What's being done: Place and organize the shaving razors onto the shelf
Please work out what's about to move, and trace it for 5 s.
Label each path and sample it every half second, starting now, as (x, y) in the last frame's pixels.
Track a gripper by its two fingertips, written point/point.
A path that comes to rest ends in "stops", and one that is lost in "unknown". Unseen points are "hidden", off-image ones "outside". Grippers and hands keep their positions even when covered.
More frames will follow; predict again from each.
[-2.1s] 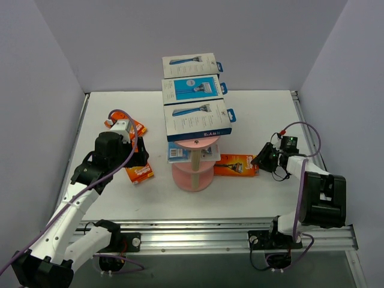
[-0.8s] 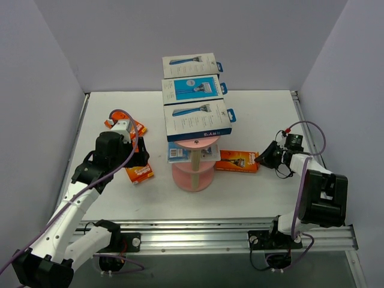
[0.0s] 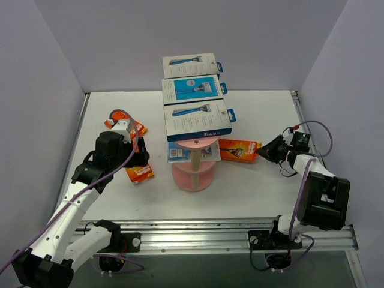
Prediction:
orange razor box: (239, 151) (238, 145) (241, 141) (241, 136) (231, 137) (222, 144) (214, 150) (206, 151) (202, 145) hidden hidden
robot's right gripper: (257, 150)/(258, 152) (257, 142)/(258, 144) (258, 135)/(258, 136) (257, 129)/(258, 130) (246, 131)/(246, 132) (239, 142)/(239, 144) (238, 146)/(238, 147) (225, 150)/(226, 151) (220, 141)/(221, 142) (216, 131)/(217, 132) (211, 126)/(212, 127)

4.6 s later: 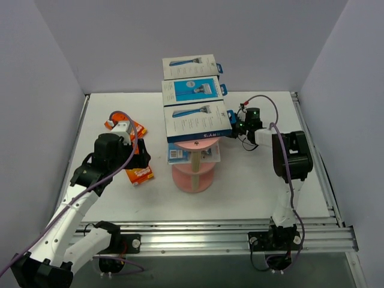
robot's left gripper: (130, 155)/(149, 155) (130, 155)/(149, 155) (130, 155)/(149, 155) (130, 155)/(149, 155) (130, 155)/(149, 155) (129, 155)/(149, 155) (129, 155)/(149, 155) (125, 156)/(145, 155) (122, 160)/(142, 158) (117, 162)/(136, 158) (116, 151)/(135, 149)
robot's right gripper: (215, 129)/(216, 130) (210, 126)/(211, 127) (210, 124)/(211, 125) (209, 126)/(210, 127) (208, 125)/(211, 128) (209, 124)/(212, 127) (216, 122)/(219, 126) (227, 140)/(231, 145) (231, 155)/(235, 160) (233, 165)/(237, 169) (233, 169)/(237, 173)

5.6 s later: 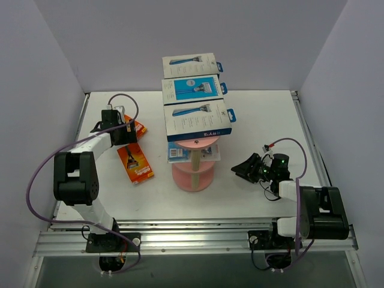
orange razor box: (136, 163) (136, 163) (140, 170) (144, 180) (144, 181) (144, 181) (144, 181) (144, 181) (144, 181) (148, 183) (150, 184)
robot's left gripper: (118, 142)/(136, 140) (123, 144)/(139, 142) (129, 153)/(144, 151) (129, 163)/(145, 159) (128, 165)/(144, 161) (128, 165)/(144, 161) (133, 167)/(148, 162) (131, 166)/(147, 162) (121, 161)/(138, 157) (129, 169)/(144, 162) (134, 170)/(148, 162)
robot's right gripper: (232, 169)/(236, 172) (232, 169)/(236, 173) (233, 169)/(237, 173) (234, 170)/(238, 173) (232, 177)/(235, 179) (230, 186)/(233, 188) (213, 196)/(217, 198) (203, 201)/(207, 202) stops

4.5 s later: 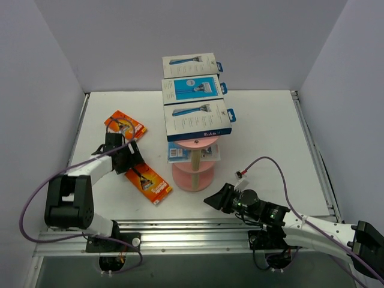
orange razor box: (148, 183) (150, 184) (152, 185) (152, 185) (152, 185) (152, 185) (154, 185) (158, 188) (162, 190) (165, 193) (167, 194)
robot's left gripper: (129, 169)/(144, 162) (134, 170)/(148, 162) (133, 173)/(148, 166) (121, 169)/(136, 160) (126, 170)/(129, 168) (131, 174)/(131, 174) (135, 173)/(135, 173) (138, 176)/(138, 176) (144, 179)/(144, 179) (146, 182)/(146, 182) (146, 184)/(146, 184)
robot's right gripper: (204, 200)/(209, 202) (204, 202)/(209, 204) (199, 204)/(205, 205) (194, 206)/(200, 208) (194, 206)/(199, 207) (194, 204)/(200, 206) (195, 204)/(201, 206) (191, 206)/(197, 207) (185, 203)/(191, 205) (181, 205)/(186, 207) (183, 203)/(187, 205)

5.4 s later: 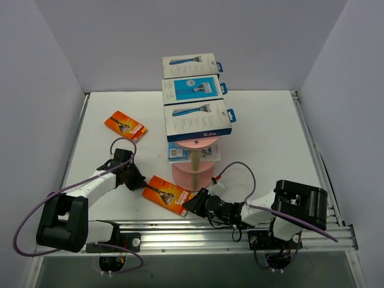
orange razor box: (168, 195) (169, 195) (170, 196) (173, 197) (175, 199) (187, 201) (200, 203) (211, 196) (222, 183) (232, 171) (233, 162)
robot's left gripper: (147, 185)/(147, 185) (148, 185)/(148, 185) (150, 186)/(150, 186) (152, 188)/(152, 188) (151, 189)/(152, 189) (147, 184)/(150, 182) (143, 177)/(151, 172) (133, 158)/(150, 152) (127, 153)/(146, 150) stops
robot's right gripper: (183, 204)/(187, 206) (185, 203)/(187, 205) (186, 203)/(190, 204) (189, 202)/(192, 204) (192, 201)/(195, 203) (199, 204)/(202, 205) (214, 201)/(218, 202) (230, 198)/(233, 198) (238, 180)/(242, 181) (248, 167)/(252, 168) (249, 157)/(253, 158)

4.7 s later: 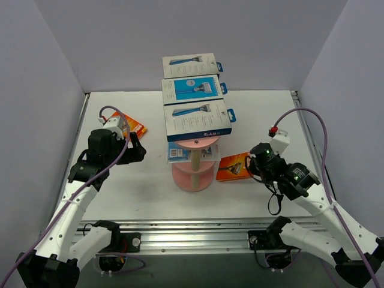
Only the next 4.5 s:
orange razor box: (236, 166) (230, 160) (222, 160) (210, 159) (203, 155) hidden hidden hidden hidden hidden
robot's right gripper: (251, 161)/(255, 162) (248, 154)/(252, 155) (239, 154)/(242, 155) (230, 151)/(232, 152) (219, 150)/(221, 152) (215, 150)/(217, 151) (212, 148)/(214, 149) (211, 147)/(213, 148) (210, 146)/(212, 147) (210, 144)/(212, 145)

